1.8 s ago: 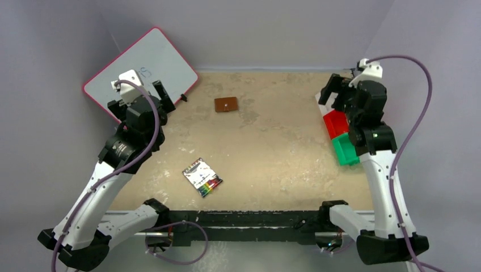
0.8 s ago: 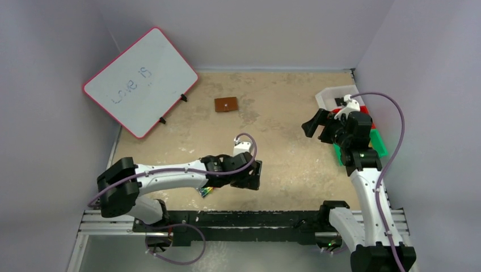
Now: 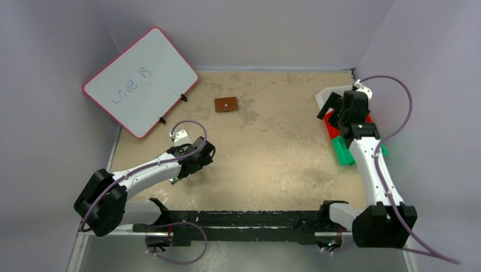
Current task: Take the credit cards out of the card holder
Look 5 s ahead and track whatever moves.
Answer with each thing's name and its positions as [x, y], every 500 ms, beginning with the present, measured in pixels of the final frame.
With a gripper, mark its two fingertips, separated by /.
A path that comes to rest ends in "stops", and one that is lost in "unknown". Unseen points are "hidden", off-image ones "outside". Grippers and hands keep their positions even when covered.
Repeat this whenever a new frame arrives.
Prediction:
white, red and green three-bin tray: [351, 125] [351, 125] [351, 125] [351, 125] [351, 125] [351, 125] [351, 125] [351, 125] [349, 125] [333, 123] [317, 120]
robot's left gripper: [186, 170]/[204, 160] [193, 159]/[212, 149] [193, 158]/[213, 150] [194, 157]/[213, 149] [191, 156]/[211, 148] [190, 157]/[210, 147] [190, 157]/[210, 148] [190, 156]/[210, 147] [190, 156]/[210, 147] [190, 156]/[209, 146] [187, 155]/[206, 145]
robot's right gripper: [326, 111]/[347, 122] [341, 93]/[359, 107] [332, 86]/[350, 96] [319, 77]/[336, 84] [311, 84]/[327, 91] [307, 85]/[322, 91] [307, 86]/[323, 92] [313, 84]/[331, 90] [307, 90]/[324, 95] [289, 93]/[306, 95] [257, 106]/[273, 104]

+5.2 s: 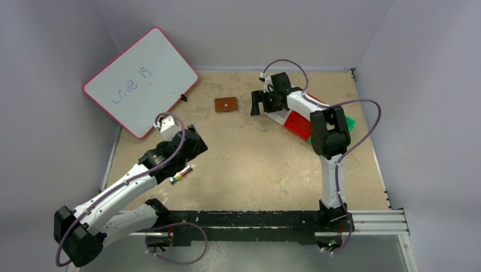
brown leather card holder: [226, 104] [226, 104] [226, 104] [226, 104] [226, 104] [224, 106] [222, 125] [209, 164] [206, 174] [206, 174] [220, 178]
white, red and green three-bin tray: [310, 119] [301, 126] [298, 130] stops
robot's left gripper: [182, 154]/[201, 142] [180, 153]/[198, 141] [180, 154]/[198, 141] [177, 154]/[195, 140] [168, 154]/[185, 140] [165, 156]/[182, 141] [168, 156]/[185, 142] [173, 157]/[190, 142] [154, 160]/[165, 141] [136, 155]/[145, 135] [151, 152]/[165, 134]
robot's right gripper: [251, 113]/[266, 109] [241, 131]/[256, 126] [238, 143]/[253, 136] [242, 120]/[260, 113] [226, 92]/[243, 86] [219, 102]/[233, 94] [224, 117]/[231, 114] [209, 161]/[218, 154] [204, 163]/[213, 154] [199, 172]/[209, 159] [222, 173]/[226, 171]

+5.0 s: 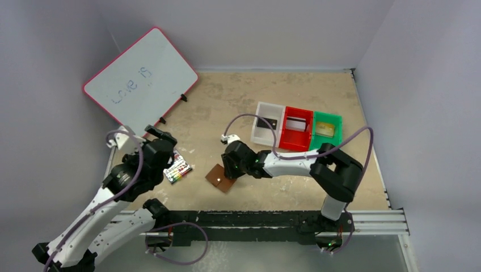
brown leather card holder: [221, 178] [239, 187] stops
white, red and green three-bin tray: [297, 129] [297, 129] [297, 129] [295, 129] [293, 128] [290, 128] [285, 127] stops
robot's left gripper: [153, 152]/[167, 134] [204, 162]/[219, 154] [222, 176]/[239, 171] [219, 176]/[237, 173] [220, 177]/[238, 174] [220, 178]/[238, 174] [222, 178]/[241, 175] [219, 178]/[237, 173] [225, 188]/[238, 185] [232, 191]/[244, 189] [232, 187]/[244, 186]
robot's right gripper: [223, 174]/[228, 172] [248, 182]/[257, 183] [258, 160]/[271, 164] [275, 118]/[294, 125] [269, 113]/[287, 118] [263, 113]/[280, 117] [257, 112]/[273, 113] [268, 121]/[283, 120] [257, 169]/[267, 167] [252, 186]/[258, 184] [248, 188]/[254, 186]

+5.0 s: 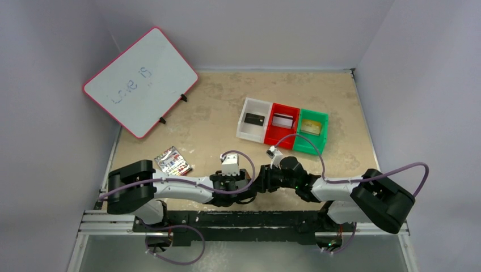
robot's left gripper: [232, 187]/[244, 186] [230, 184]/[244, 182] [233, 183]/[243, 181] [235, 181]/[243, 180] [238, 183]/[244, 183] [235, 184]/[241, 183] [236, 181]/[239, 180] [236, 175]/[236, 175] [239, 174]/[239, 174] [229, 177]/[229, 177] [219, 178]/[224, 176]
robot's right gripper: [248, 187]/[254, 186] [248, 186]/[253, 185] [248, 186]/[253, 185] [248, 186]/[253, 184] [248, 183]/[255, 182] [247, 181]/[252, 180] [246, 178]/[253, 178] [250, 179]/[258, 178] [250, 175]/[258, 174] [245, 177]/[248, 176] [231, 183]/[232, 183]

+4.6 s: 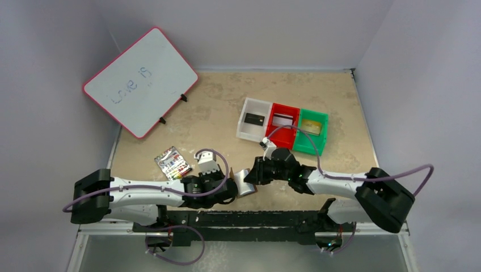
robot's left gripper: [226, 178]/[226, 178] [217, 177]/[225, 174] [214, 178]/[224, 175] [216, 179]/[230, 175] [217, 181]/[229, 179] [215, 183]/[221, 181] [221, 182]/[223, 181] [226, 182]/[228, 181] [235, 180]/[236, 180] [236, 179]/[239, 178] [235, 179]/[239, 178]
robot's right gripper: [243, 179]/[245, 179] [229, 184]/[231, 183] [228, 185]/[230, 184] [227, 184]/[231, 183] [227, 184]/[231, 183] [232, 179]/[236, 178] [239, 182]/[244, 181] [239, 180]/[245, 179] [244, 179]/[249, 178] [243, 180]/[248, 179] [240, 181]/[245, 180]

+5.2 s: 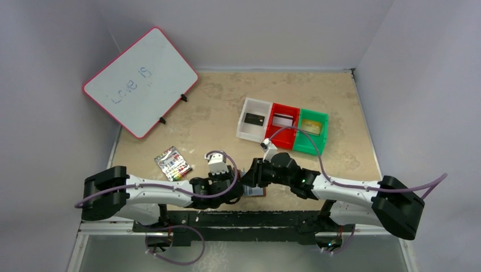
robot's left gripper: [233, 180]/[237, 179] [226, 179]/[234, 177] [220, 179]/[228, 176] [216, 177]/[224, 174] [216, 178]/[225, 175] [221, 177]/[231, 175] [220, 176]/[233, 173] [226, 182]/[230, 181] [232, 180]/[233, 180] stops
robot's right gripper: [238, 181]/[243, 180] [236, 185]/[243, 183] [230, 183]/[241, 181] [228, 184]/[233, 183] [231, 176]/[237, 175] [242, 176]/[245, 176] [239, 183]/[240, 183] [238, 181]/[239, 181] [249, 183]/[253, 183] [254, 185]/[260, 186] [255, 183]/[258, 183]

